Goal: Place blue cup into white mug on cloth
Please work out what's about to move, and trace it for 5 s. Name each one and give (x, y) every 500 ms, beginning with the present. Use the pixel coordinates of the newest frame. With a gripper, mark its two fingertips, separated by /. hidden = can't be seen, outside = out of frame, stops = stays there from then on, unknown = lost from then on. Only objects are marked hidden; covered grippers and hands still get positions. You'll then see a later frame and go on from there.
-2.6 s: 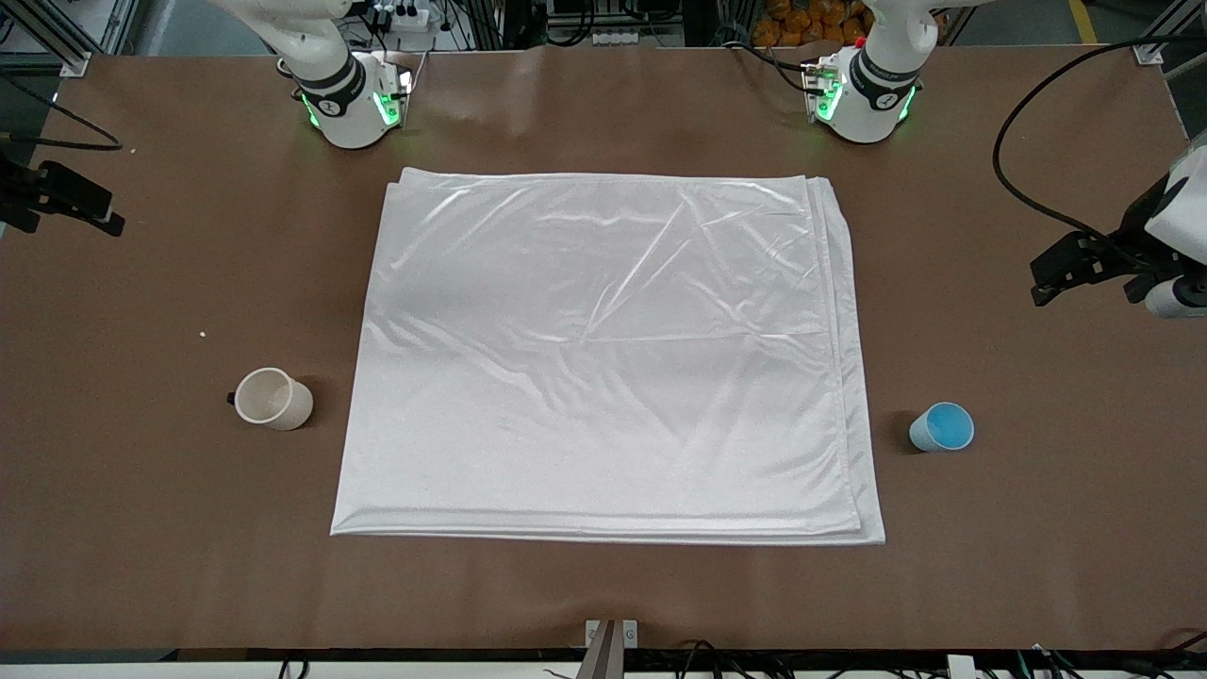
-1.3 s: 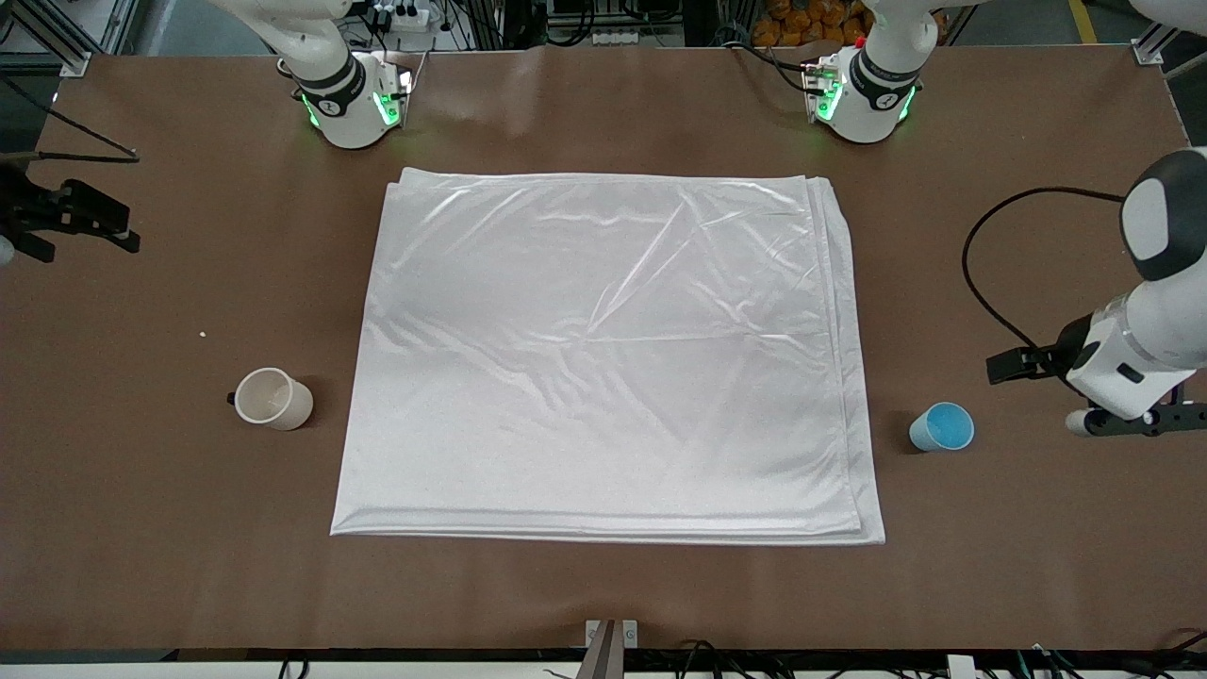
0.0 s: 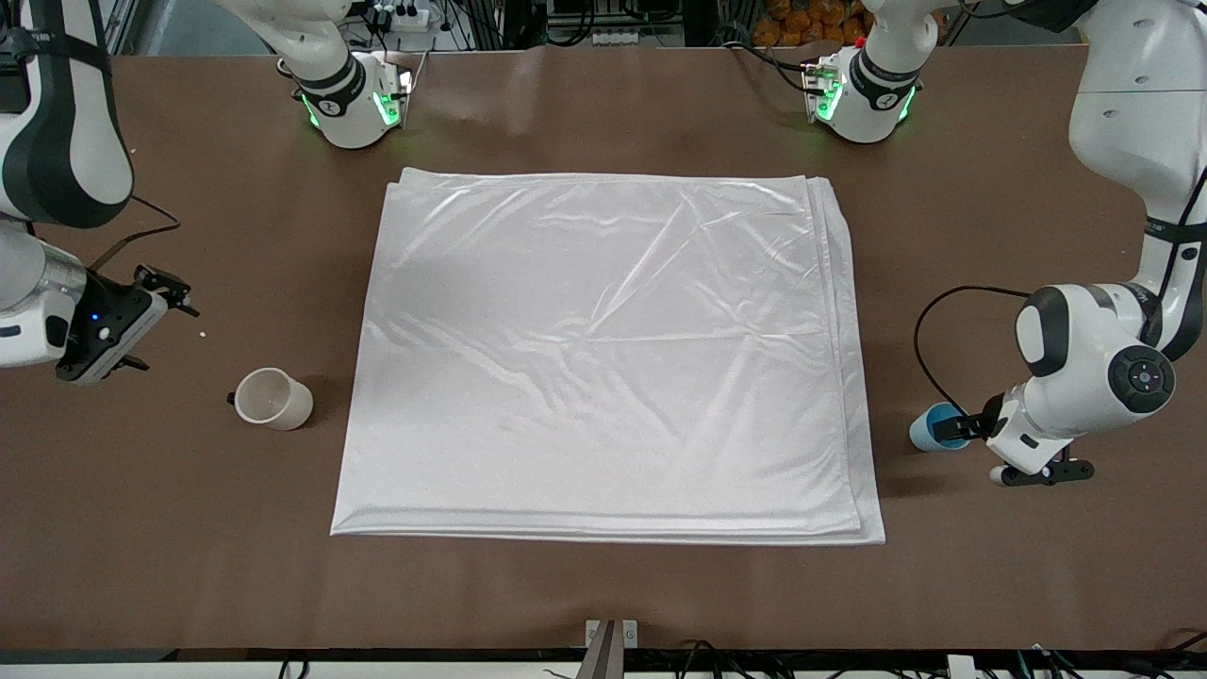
white mug: (272, 398) (272, 398) (272, 398) (272, 398) (272, 398) (272, 398) (272, 399) (277, 404) (321, 403) (426, 390) (513, 360)
blue cup: (941, 428) (940, 428) (933, 428) (918, 428) (909, 415) (883, 379) (858, 354) (818, 332) (776, 316) stops
robot's left gripper: (940, 437)/(991, 431) (939, 435)/(976, 431) (947, 435)/(949, 435) (934, 432)/(937, 432) (927, 421)/(930, 421) (905, 388)/(908, 388) (882, 368)/(885, 368) (842, 343)/(845, 344) (795, 323)/(798, 324) stops
robot's right gripper: (145, 362)/(192, 314) (170, 396)/(204, 344) (193, 410)/(218, 358) (209, 420)/(224, 369) (219, 425)/(230, 375) (224, 421)/(233, 376) (234, 407)/(237, 393) (228, 414)/(231, 404) (278, 415)/(280, 404) (388, 400)/(390, 389) (472, 367)/(474, 357)

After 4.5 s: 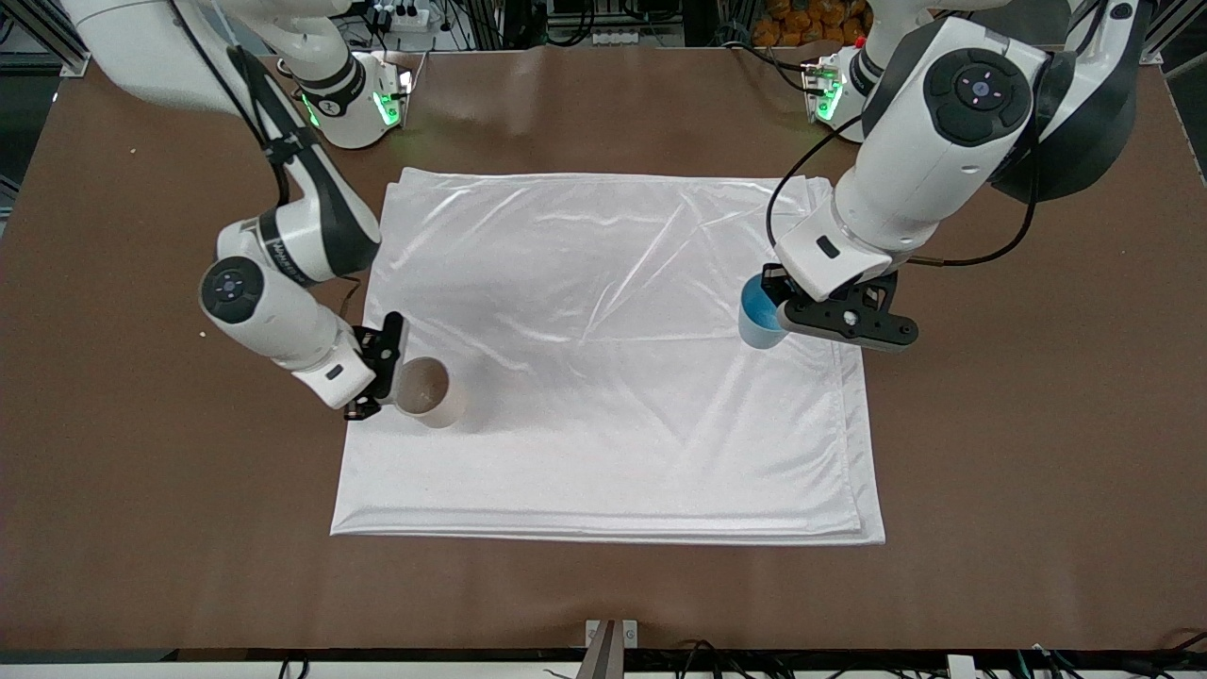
white mug: (426, 390) (513, 360) (556, 341) (574, 337) stops
blue cup: (764, 311) (773, 313) (773, 315) (775, 316) (769, 315) (730, 300) (657, 288) (593, 294) (578, 317) (581, 330) (583, 334)
robot's left gripper: (790, 321)/(793, 321) (799, 323)/(802, 324) (799, 324)/(803, 325) (801, 326)/(804, 326) (799, 325)/(803, 326) (764, 310)/(767, 310) (684, 286)/(687, 287) (612, 293)/(615, 293) (598, 324)/(601, 324) (593, 319)/(595, 319) (583, 328)/(611, 330)
robot's right gripper: (388, 400)/(390, 389) (472, 367)/(474, 357) (516, 349)/(517, 340) (537, 339)/(538, 330) (543, 340)/(544, 329) (535, 359)/(542, 321) (460, 355)/(483, 311) (345, 333)/(390, 288) (237, 309)/(300, 272) (181, 282)/(247, 256) (160, 274)/(229, 256)

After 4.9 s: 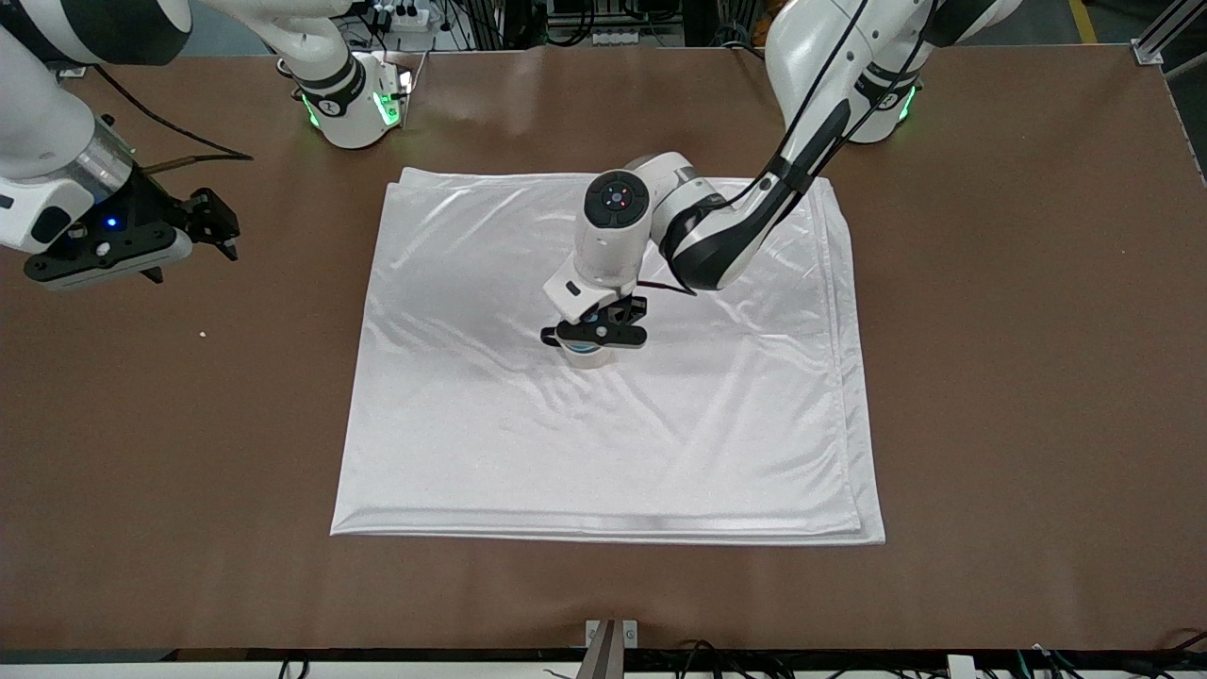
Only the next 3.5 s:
robot's left gripper: (586, 324)/(607, 325) (625, 324)/(689, 322) (791, 329)/(866, 319) (947, 338)/(1019, 324) (956, 322)/(1029, 308) (1013, 329)/(1089, 316) (1028, 331)/(1107, 322) (1036, 331)/(1116, 324)
robot's right gripper: (162, 275)/(231, 255) (146, 268)/(225, 259) (138, 266)/(215, 268) (139, 260)/(215, 262) (139, 259)/(215, 262) (116, 259)/(191, 265) (96, 261)/(170, 270) (86, 260)/(159, 270)

